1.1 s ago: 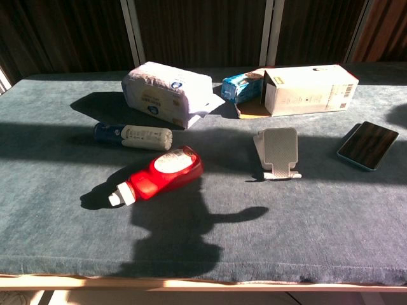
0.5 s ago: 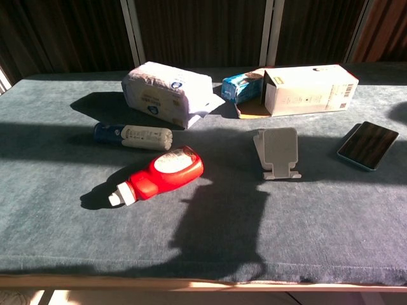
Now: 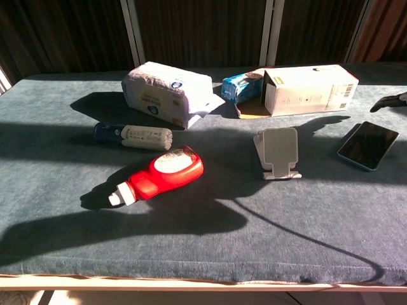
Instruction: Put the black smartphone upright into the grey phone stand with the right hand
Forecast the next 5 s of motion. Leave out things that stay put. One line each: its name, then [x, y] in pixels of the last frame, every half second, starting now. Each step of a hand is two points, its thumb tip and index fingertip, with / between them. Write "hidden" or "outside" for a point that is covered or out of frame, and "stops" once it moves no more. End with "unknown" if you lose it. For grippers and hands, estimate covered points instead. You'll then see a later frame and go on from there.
black smartphone: [368, 146] [368, 146] [377, 163] [377, 169] [379, 171] [380, 172] [379, 174] [379, 176] [376, 166] [366, 142] [336, 108]
five-fingered robot hand: [406, 144]/[371, 111] [398, 159]/[355, 123] [406, 175]/[378, 144] [406, 179]/[369, 144] [402, 182]/[371, 153] [394, 187]/[368, 156] [388, 191]/[366, 158] [385, 194]/[367, 161] [391, 185]/[368, 150] [389, 157]/[359, 123] [360, 114]/[323, 87]

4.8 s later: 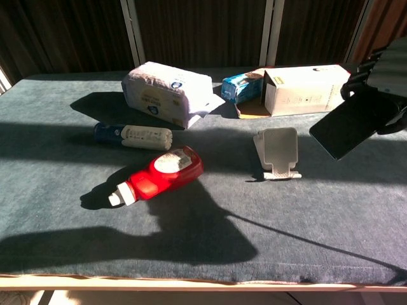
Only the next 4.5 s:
black smartphone: [354, 121] [308, 87] [291, 107] [285, 129] [284, 134] stops
five-fingered robot hand: [378, 133]/[346, 99] [333, 86]/[289, 68] [313, 105]/[269, 101] [307, 125]/[264, 125] [304, 131]/[262, 131] [303, 129]/[247, 131] [304, 128]/[238, 131] [316, 126]/[247, 103] [334, 125]/[268, 60] outside

